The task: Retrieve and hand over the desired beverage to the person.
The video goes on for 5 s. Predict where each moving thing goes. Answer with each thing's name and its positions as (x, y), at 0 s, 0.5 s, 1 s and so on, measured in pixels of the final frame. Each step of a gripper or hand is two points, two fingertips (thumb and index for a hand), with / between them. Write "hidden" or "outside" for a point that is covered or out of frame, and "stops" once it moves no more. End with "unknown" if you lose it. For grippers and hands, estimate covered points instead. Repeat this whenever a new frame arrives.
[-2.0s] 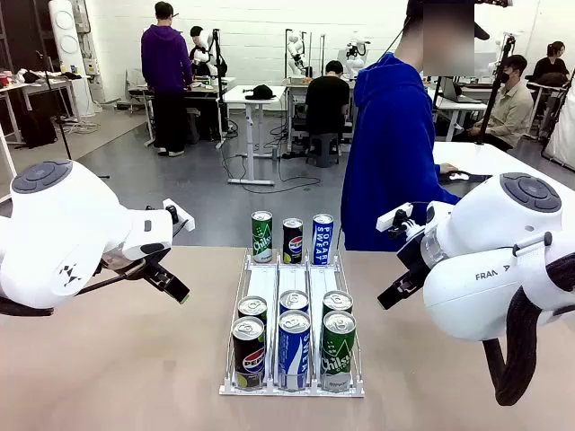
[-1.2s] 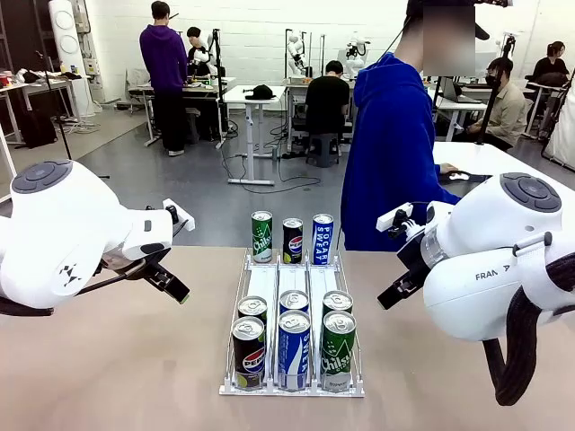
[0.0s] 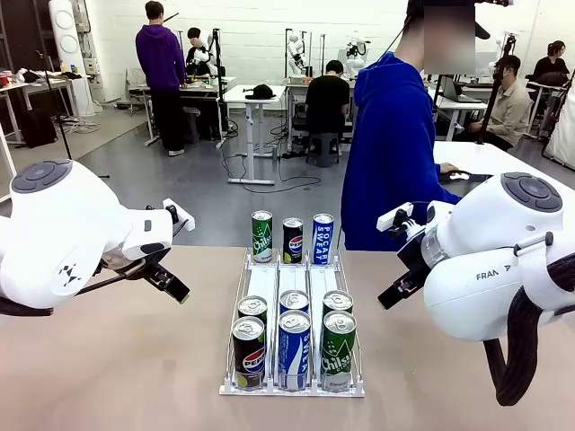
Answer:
black serving tray: (490, 194) (490, 194) (490, 194) (490, 194) (490, 194) (490, 194) (490, 194) (490, 194) (481, 191) (458, 191) (419, 191)
hand on the left: outside outside outside outside outside outside (513, 211)/(507, 218) (513, 211)/(507, 218) (502, 209)/(494, 215) (448, 198)/(456, 207) (372, 189)/(371, 197)
robot's left gripper: (184, 300)/(156, 279) (184, 300)/(156, 279) (184, 300)/(156, 279) (185, 284)/(157, 263) (169, 200)/(139, 176) (168, 196)/(139, 175) (77, 150)/(62, 155) (56, 147)/(37, 156) stops
robot's right gripper: (414, 286)/(383, 305) (414, 286)/(383, 305) (414, 286)/(383, 305) (417, 271)/(385, 291) (448, 187)/(410, 210) (451, 181)/(415, 204) (569, 167)/(538, 171) outside outside stops

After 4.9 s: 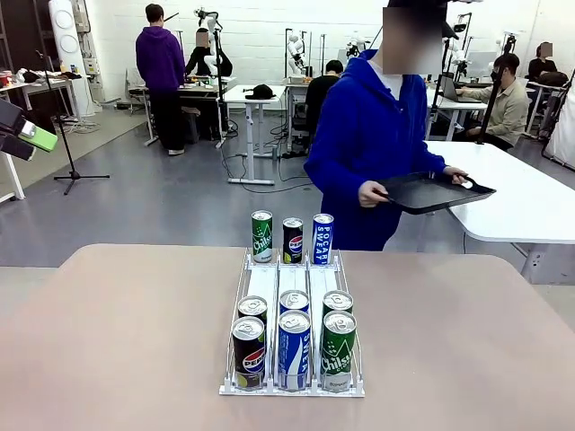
black serving tray: (431, 192) (370, 185) (312, 177) (297, 178) (294, 181) (287, 185) (291, 182) (299, 183) (303, 187) stops
green Chilsung cider can: (261, 237) (261, 237) (261, 237) (261, 237) (261, 237) (261, 237) (261, 237) (261, 237) (261, 237) (262, 232) (262, 178)
hand on the left: (386, 192)/(386, 200) (313, 178)/(312, 186) (253, 169)/(251, 176) (238, 168)/(241, 173) (229, 168)/(232, 174) (222, 174)/(225, 180) (225, 172)/(227, 179) (236, 169)/(228, 178) (270, 194)/(247, 208) (275, 210)/(255, 218) (274, 157)/(254, 161)
hand on the right: (466, 174)/(460, 181) (425, 176)/(422, 186) (368, 172)/(370, 180) (364, 176)/(367, 186) (362, 174)/(363, 184) (355, 177)/(356, 187) (354, 172)/(358, 185) (357, 174)/(364, 187) (359, 179)/(366, 191) stops

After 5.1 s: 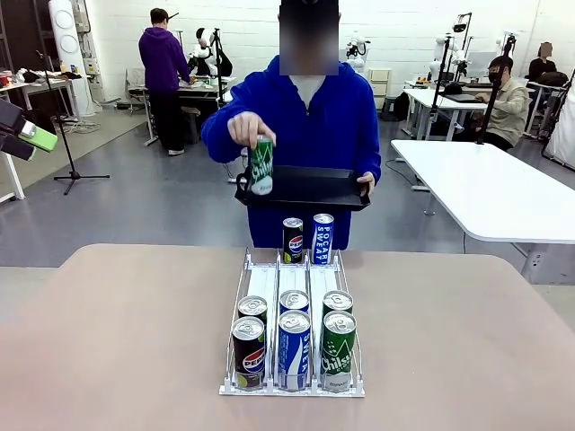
black serving tray: (304, 188) (305, 188) (305, 188) (304, 190) (299, 191) (292, 193) (291, 197) (295, 190) (303, 185) stops
green Chilsung cider can: (261, 165) (261, 149) (261, 203) (261, 237) stops
hand on the left: (274, 144)/(253, 147) (274, 127)/(252, 129) (274, 182)/(253, 187) (265, 211)/(248, 219) (231, 181)/(224, 201) (227, 184)/(224, 196) (224, 188)/(222, 201) (229, 181)/(226, 194) (237, 176)/(234, 188) (239, 173)/(237, 185) (239, 172)/(237, 184)
hand on the right: (358, 180)/(365, 192) (359, 180)/(366, 192) (359, 181)/(367, 192) (358, 181)/(366, 193) (353, 183)/(360, 195) (346, 184)/(354, 196) (346, 188)/(353, 200) (350, 181)/(357, 193) (358, 177)/(365, 190) (361, 176)/(367, 189) outside
robot's right gripper: outside outside outside outside outside (552, 224)/(514, 226) (471, 276)/(414, 274) (469, 268)/(412, 264) (466, 269)/(409, 266) (381, 282)/(329, 283) (362, 305)/(311, 304)

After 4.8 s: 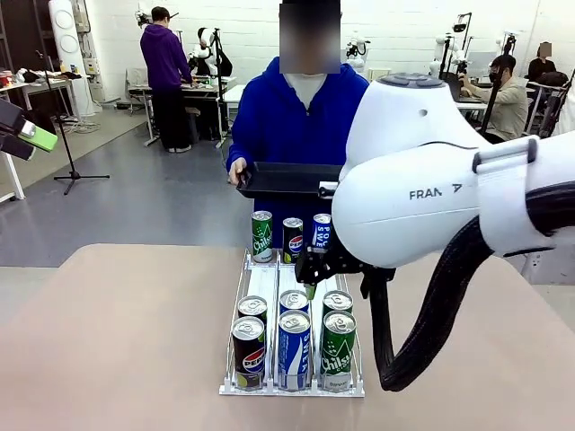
green Chilsung cider can: (338, 351) (338, 351) (338, 351) (339, 352) (339, 351) (338, 351) (338, 351) (338, 351) (340, 349) (339, 317) (331, 214)
green Chilsung cider can: (336, 328) (336, 328) (336, 328) (336, 328) (336, 328) (336, 328) (336, 328) (336, 328) (336, 328) (336, 334) (338, 351)
hand on the left: (239, 171)/(237, 183) (238, 172)/(236, 185) (238, 172)/(236, 185) (238, 172)/(236, 185) (238, 172)/(236, 184) (237, 171)/(235, 183) (237, 172)/(236, 184) (238, 172)/(237, 184) (239, 172)/(237, 185) (243, 170)/(240, 182) (257, 164)/(250, 174)
robot's right gripper: (362, 296)/(312, 296) (363, 312)/(311, 311) (370, 312)/(318, 311) (379, 325)/(326, 324) (378, 331)/(324, 328) (375, 338)/(322, 334) (373, 337)/(320, 334) (349, 336)/(336, 336) (346, 336)/(336, 336) (357, 306)/(324, 305) (354, 186)/(318, 183)

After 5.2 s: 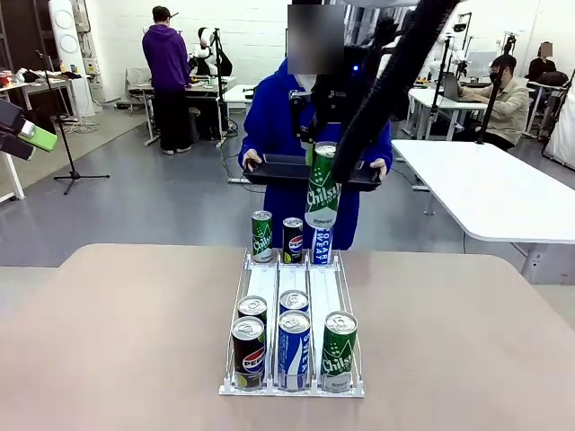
black serving tray: (312, 172) (308, 170) (291, 194) (290, 211) (288, 229) (288, 227) (287, 226) (289, 224) (292, 223) stops
green Chilsung cider can: (324, 185) (309, 184) (307, 186) (307, 185) (307, 185) (307, 185) (308, 186) (324, 195) (335, 194) (339, 199) (341, 200)
hand on the left: (260, 161)/(251, 169) (250, 159)/(242, 168) (226, 178)/(216, 195) (219, 194)/(208, 214) (212, 211)/(201, 233) (212, 209)/(201, 230) (213, 205)/(201, 225) (214, 205)/(203, 223) (216, 205)/(205, 222) stops
hand on the right: (371, 165)/(378, 175) (373, 160)/(376, 174) (367, 177)/(372, 198) (369, 190)/(374, 214) (370, 204)/(376, 230) (369, 204)/(376, 229) (368, 204)/(376, 228) (370, 204)/(379, 227) (372, 202)/(381, 225) stops
robot's right gripper: (346, 167)/(312, 165) (329, 168)/(299, 163) (327, 169)/(297, 164) (327, 169)/(297, 164) (327, 169)/(297, 164) (327, 169)/(297, 164) (327, 169)/(297, 164) (340, 179)/(312, 176) (352, 179)/(324, 176) (355, 181)/(328, 180) (364, 177)/(321, 176)

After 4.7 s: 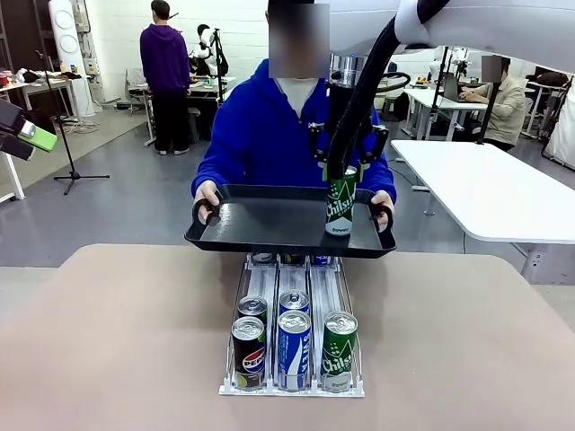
black serving tray: (291, 221) (291, 219) (292, 200) (298, 177) (298, 178) (293, 181) (289, 183) (290, 184) (296, 186) stops
green Chilsung cider can: (341, 201) (341, 199) (337, 180) (336, 159) (334, 163) (327, 167) (322, 169) (323, 170) (329, 172) stops
hand on the left: (217, 202)/(207, 219) (219, 201)/(207, 218) (224, 184)/(214, 199) (238, 165)/(229, 177) (245, 167)/(237, 178) (241, 170)/(234, 181) (235, 171)/(229, 184) (231, 172)/(225, 186) (241, 172)/(237, 186) stops
hand on the right: (373, 200)/(381, 223) (371, 199)/(380, 221) (370, 178)/(377, 201) (375, 167)/(378, 187) (369, 171)/(371, 186) (358, 173)/(361, 186) (348, 173)/(352, 186) (349, 175)/(353, 187) (356, 176)/(360, 189) stops
robot's right gripper: (363, 179)/(322, 177) (365, 176)/(319, 174) (373, 162)/(324, 161) (410, 180)/(356, 179) (427, 202)/(375, 198) (423, 199)/(370, 196) (424, 199)/(371, 196) (432, 190)/(379, 187) (558, 132)/(517, 119) outside outside

